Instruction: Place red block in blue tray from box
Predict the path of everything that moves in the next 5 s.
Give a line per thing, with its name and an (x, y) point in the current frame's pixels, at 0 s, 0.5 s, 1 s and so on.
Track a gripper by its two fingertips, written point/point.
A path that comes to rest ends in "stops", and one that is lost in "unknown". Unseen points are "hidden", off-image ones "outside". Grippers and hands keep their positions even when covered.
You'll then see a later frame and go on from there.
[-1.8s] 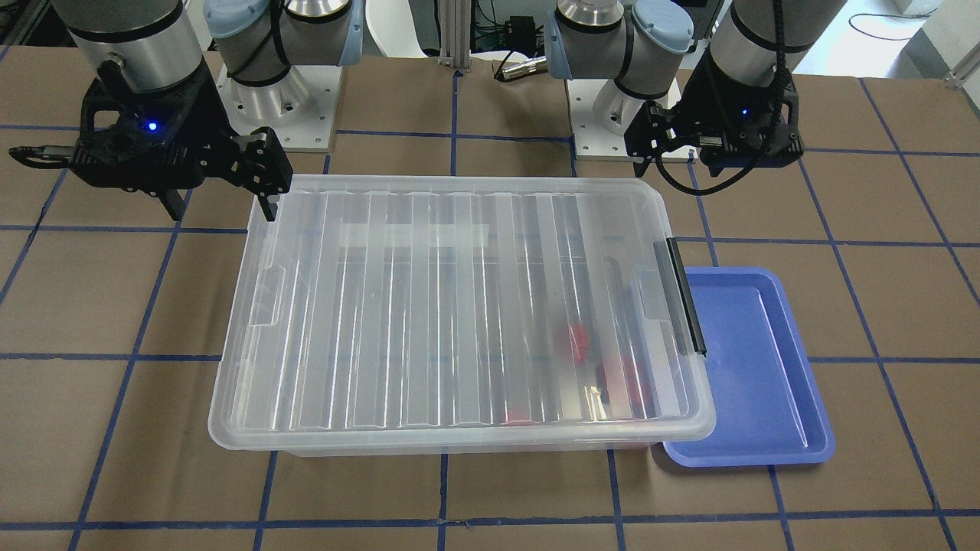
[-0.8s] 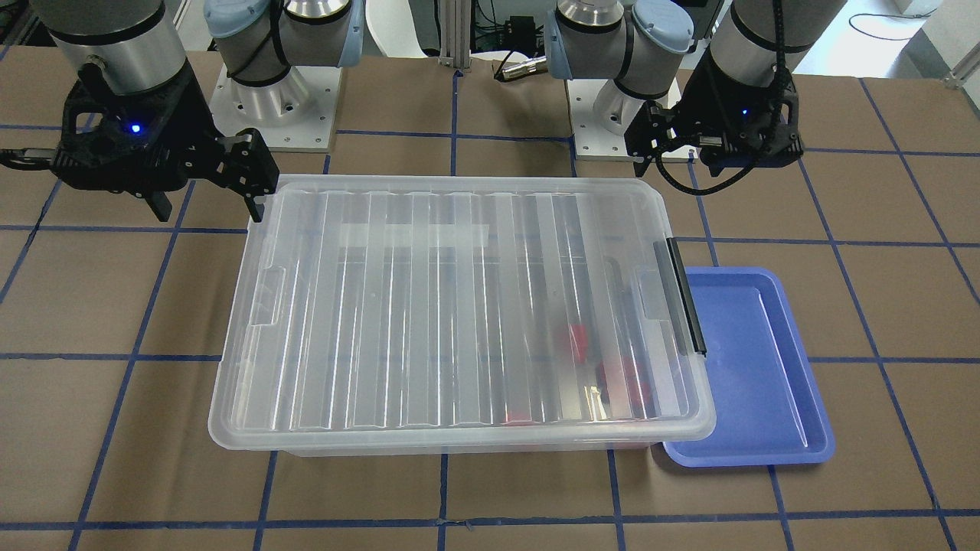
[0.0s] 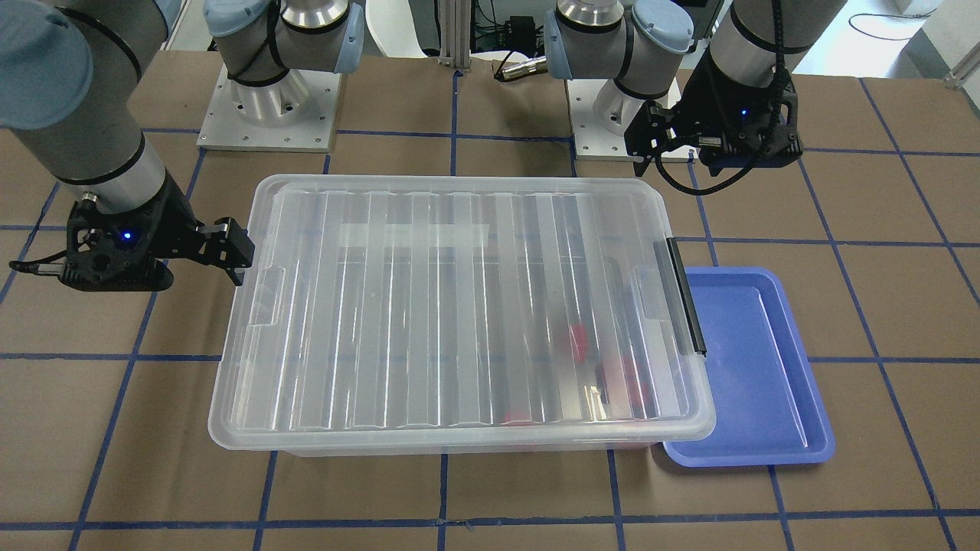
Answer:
clear plastic box lid: (459, 306) (459, 306) (459, 306) (446, 305) (419, 304) (392, 303) (361, 301) (330, 299) (304, 298) (290, 298) (286, 298)
robot's left gripper: (707, 172)/(639, 172) (706, 172)/(638, 172) (706, 172)/(638, 172) (705, 172)/(638, 171) (704, 174)/(637, 174) (703, 181)/(636, 181) (704, 181)/(637, 181) (699, 181)/(632, 181) (699, 183)/(633, 184) (701, 206)/(635, 207) (676, 232)/(616, 233)
robot's right gripper: (238, 279)/(164, 280) (251, 301)/(181, 302) (253, 306)/(184, 308) (229, 317)/(158, 318) (194, 318)/(122, 319) (172, 315)/(99, 320) (144, 313)/(70, 318) (116, 310)/(42, 314) (84, 306)/(10, 308) (70, 304)/outside (66, 303)/outside

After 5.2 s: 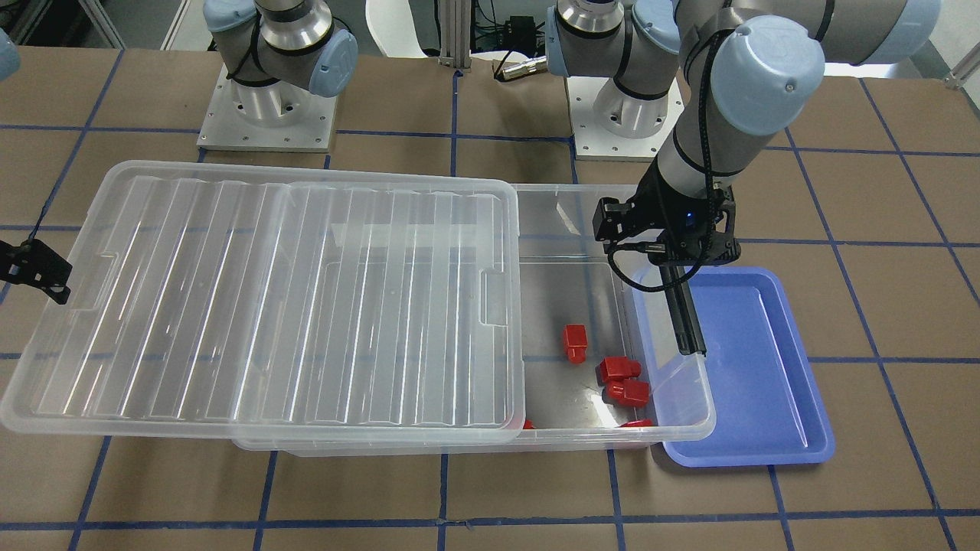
red block: (574, 341) (574, 341) (574, 341) (574, 341) (574, 344) (574, 348) (574, 349) (585, 348) (601, 347) (660, 315) (728, 314)
robot's left gripper: (657, 247)/(607, 248) (640, 279)/(594, 280) (624, 308)/(580, 309) (613, 328)/(570, 329) (601, 339)/(560, 340) (593, 341)/(552, 342) (590, 342)/(553, 343) (584, 345)/(565, 346) (607, 338)/(585, 339) (665, 305)/(640, 306) (784, 298)/(760, 297)
robot's right gripper: (62, 297)/outside (48, 233)/outside (77, 176)/outside (181, 211)/(96, 202) (267, 226)/(183, 221) stops

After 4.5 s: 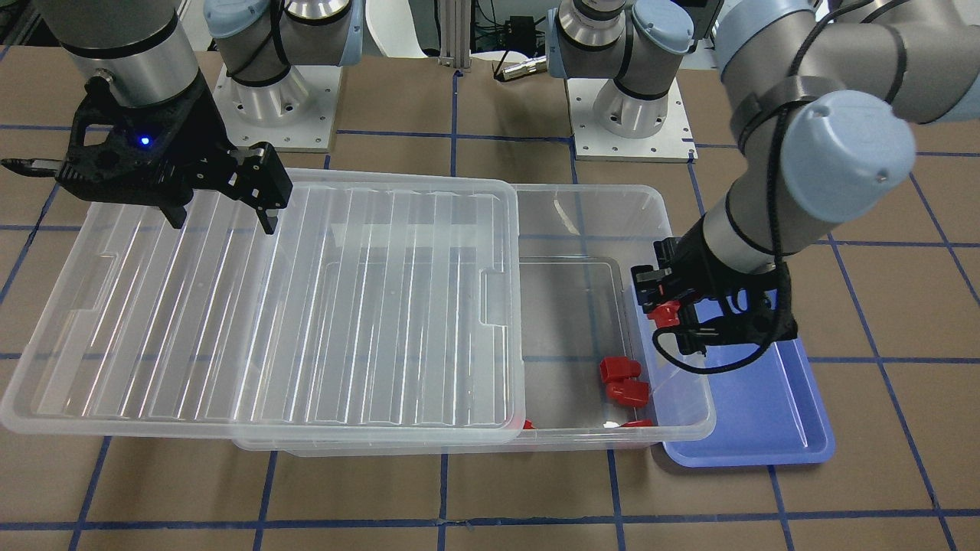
clear plastic box lid: (283, 298) (283, 298) (283, 298) (283, 298) (283, 298) (283, 298) (283, 298) (283, 298) (283, 298) (308, 300) (341, 303)
red block: (665, 312) (734, 315) (796, 318) (763, 341) (753, 348) (743, 354) (735, 360) stops
robot's left gripper: (676, 303)/(651, 305) (793, 298)/(769, 297) (802, 318)/(780, 317) (772, 339)/(752, 339) (751, 352)/(733, 351) (746, 359)/(727, 359) (747, 359)/(724, 359) (782, 361)/(731, 360) (851, 347)/(788, 344) (850, 297)/(774, 287) (831, 260)/(753, 252)
robot's right gripper: (269, 227)/(186, 222) (269, 227)/(186, 222) (269, 228)/(186, 222) (268, 228)/(185, 222) (269, 227)/(186, 222) (270, 227)/(187, 222) (244, 232)/(159, 229) (82, 234)/outside (22, 248)/outside (51, 275)/outside (83, 284)/(13, 290)

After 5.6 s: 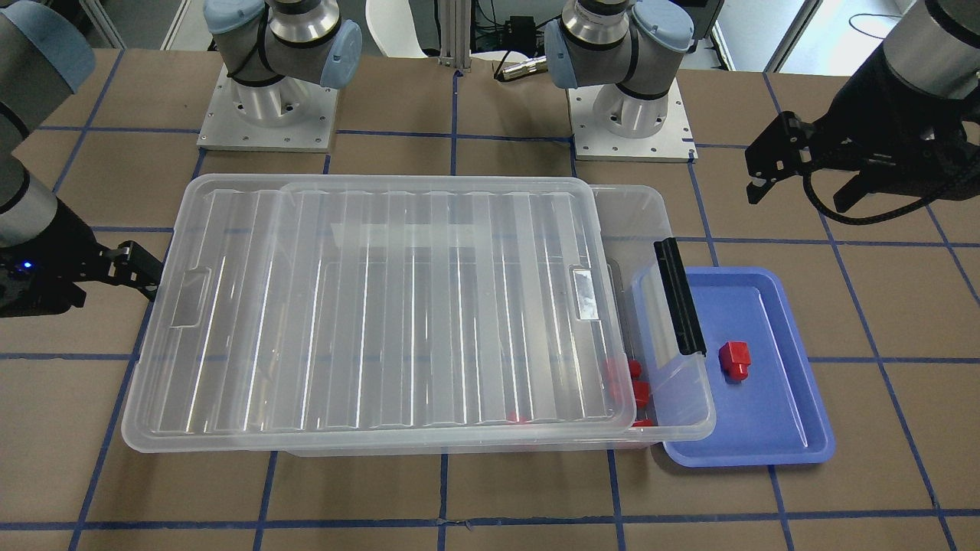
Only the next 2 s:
clear plastic box lid: (384, 306) (416, 306) (447, 306) stops
robot's left gripper: (832, 208)/(752, 200) (818, 201)/(742, 195) (774, 195)/(699, 191) (704, 189)/(632, 185) (701, 172)/(630, 166)
robot's right gripper: (153, 295)/(84, 300) (208, 298)/(140, 303) (220, 297)/(151, 303) (185, 273)/(103, 280) (228, 193)/(141, 193)

